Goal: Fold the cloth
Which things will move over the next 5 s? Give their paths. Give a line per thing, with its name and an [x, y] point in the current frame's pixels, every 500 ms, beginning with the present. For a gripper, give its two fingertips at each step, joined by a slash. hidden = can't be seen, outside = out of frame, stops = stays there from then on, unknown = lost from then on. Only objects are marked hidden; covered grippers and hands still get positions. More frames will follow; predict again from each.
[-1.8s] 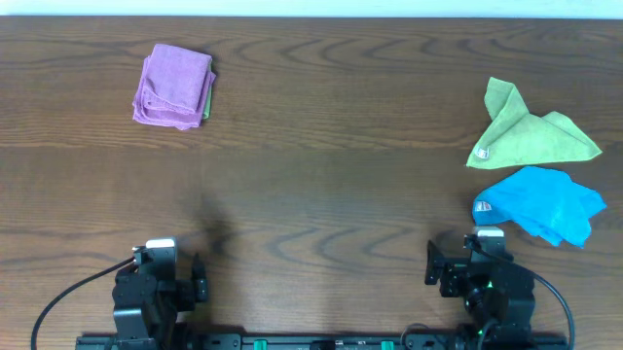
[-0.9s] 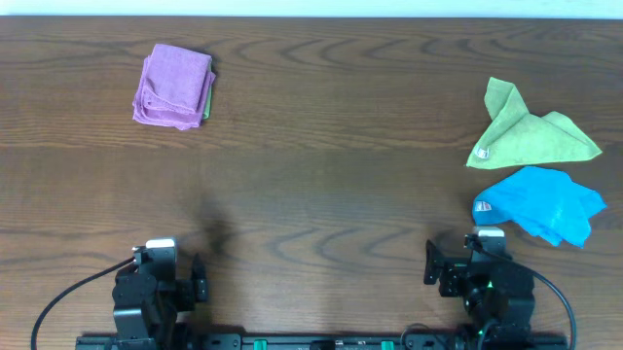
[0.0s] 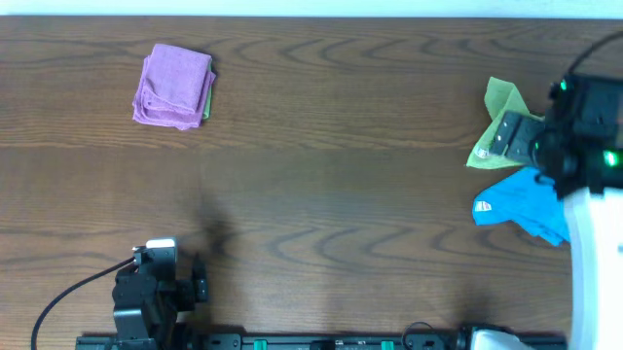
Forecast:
green cloth: [527, 131] [527, 131] [527, 133] [508, 136] [454, 143] [312, 164] [292, 168] [289, 152] [292, 140] stops
robot's right gripper: [504, 131]/[561, 151] [484, 118]/[535, 127] [468, 135]/[500, 142] [476, 145]/[476, 145] [430, 133]/[430, 133] [297, 186]/[297, 186] [276, 172]/[276, 172] [357, 87]/[384, 79] [365, 125]/[398, 123] [310, 198]/[330, 190] [285, 216]/[303, 210]

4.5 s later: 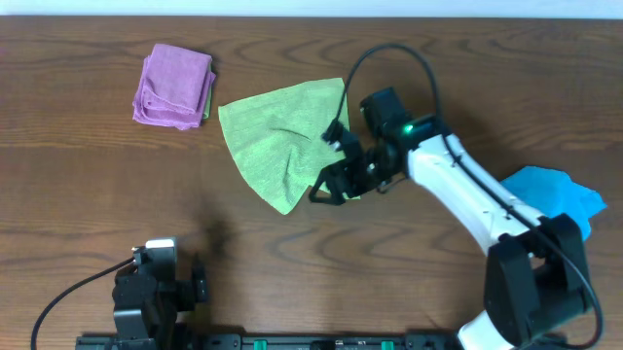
green cloth: [292, 140] [292, 140] [292, 140] [292, 140] [291, 140] [288, 142] [281, 153] [278, 165] stops
robot's left gripper: [146, 258]/[196, 256] [148, 257]/[198, 256] [149, 257]/[199, 256] [149, 257]/[199, 256] [149, 257]/[199, 256] [149, 257]/[199, 256] [149, 257]/[199, 256] [149, 257]/[199, 256] [172, 241]/[219, 247] [193, 216]/[234, 212] [216, 238]/[253, 224]
robot's right gripper: [310, 198]/[330, 190] [285, 216]/[303, 210] [283, 221]/[303, 215] [278, 219]/[296, 216] [267, 213]/[284, 210] [269, 199]/[277, 198] [242, 201]/[242, 201] [241, 207]/[252, 210] [301, 185]/[312, 188] [328, 160]/[348, 160] [333, 164]/[354, 163]

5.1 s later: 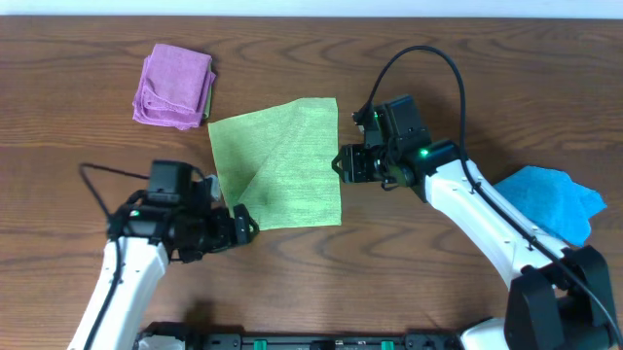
green cloth: [278, 165] [278, 165] [278, 165] [278, 165] [278, 165] [278, 165] [274, 174] stops
robot's left gripper: [218, 241]/[257, 229] [198, 244]/[242, 235] [200, 239]/[244, 229] [207, 242]/[250, 234] [214, 230]/[252, 219] [244, 228]/[248, 227] [235, 227]/[236, 227] [206, 230]/[248, 232] [209, 236]/[254, 227] [218, 227]/[263, 213] [215, 208]/[260, 192]
robot's right gripper: [333, 164]/[354, 164] [335, 167]/[355, 167] [335, 168]/[356, 167] [335, 168]/[356, 167] [335, 168]/[356, 167] [335, 168]/[356, 167] [340, 189]/[364, 187] [334, 213]/[361, 213] [325, 224]/[349, 228] [317, 227]/[340, 230] [314, 222]/[328, 225]

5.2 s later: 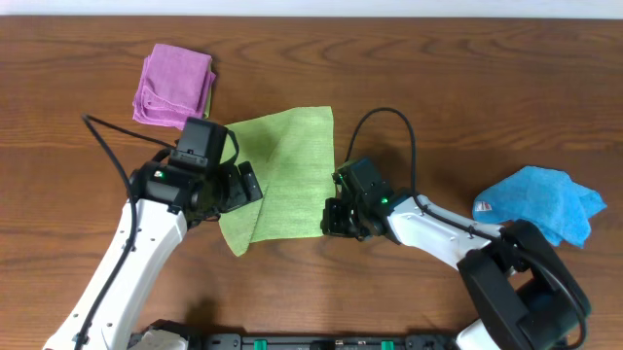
green cloth: [274, 177] [282, 175] [293, 175] [294, 175] [294, 175] [294, 175] [294, 174] [303, 181] [309, 194] [309, 188] [308, 173]
robot's left gripper: [210, 206]/[255, 188] [216, 207]/[258, 188] [229, 233]/[267, 209] [249, 255]/[279, 224] [260, 263]/[289, 230] [260, 257]/[283, 229] [276, 245]/[279, 242] [269, 236]/[270, 235] [266, 255]/[267, 254] [261, 216]/[262, 215] [259, 184]/[260, 184]
robot's right gripper: [322, 226]/[322, 226] [352, 198]/[352, 198] [368, 197]/[368, 197] [372, 195]/[372, 195] [371, 195]/[371, 195] [370, 196]/[370, 196] [370, 196]/[370, 196] [378, 207]/[378, 207] [387, 249]/[387, 249] [376, 185]/[376, 185] [368, 155]/[368, 155]

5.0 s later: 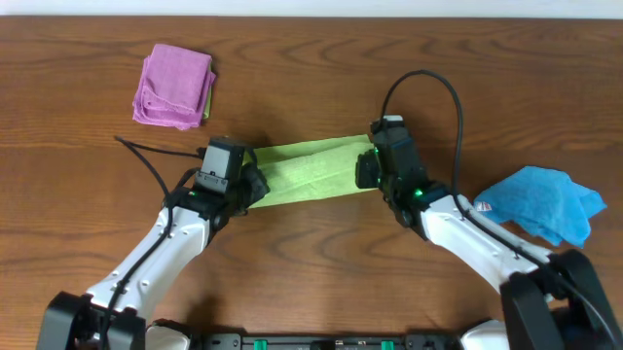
green cloth: [308, 172] [304, 170] [304, 168] [304, 168] [305, 168] [304, 168] [303, 168] [302, 165] [290, 163] [279, 164] [273, 166]
robot's left gripper: [259, 183]/[260, 182] [250, 169]/[250, 168] [239, 176]/[261, 163] [252, 151]/[259, 147] [269, 171]/[270, 171] [263, 173]/[264, 173] [263, 173]/[264, 173] [263, 173]/[264, 173] [266, 174]/[267, 174] [264, 170]/[265, 170] [214, 141]/[215, 141]
robot's right gripper: [367, 154]/[367, 154] [357, 144]/[357, 144] [360, 154]/[381, 152] [367, 151]/[394, 152] [377, 156]/[405, 167] [365, 160]/[390, 171] [355, 150]/[375, 160] [352, 158]/[352, 158] [325, 142]/[325, 142] [289, 144]/[289, 144] [279, 146]/[279, 146]

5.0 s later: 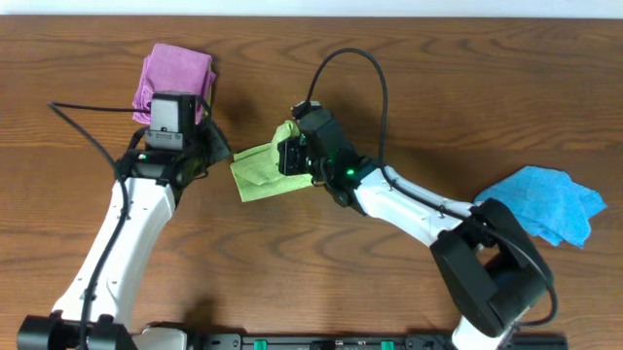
green cloth: [273, 166] [271, 168] [272, 168] [272, 168] [272, 168] [272, 168] [272, 168] [275, 156] [230, 93] [185, 48] [181, 56]
robot's left gripper: [214, 141]/[215, 141] [203, 143]/[204, 143] [178, 141]/[179, 139] [163, 159]/[199, 131] [190, 184]/[223, 156] [213, 208]/[239, 179] [237, 206]/[260, 177] [259, 178]/[260, 175] [229, 75]/[229, 74] [169, 37]/[169, 36] [168, 47]/[168, 46]
robot's right gripper: [279, 146]/[279, 146] [250, 163]/[264, 160] [224, 182]/[244, 174] [265, 156]/[305, 141] [359, 194]/[403, 176] [395, 253]/[441, 241] stops

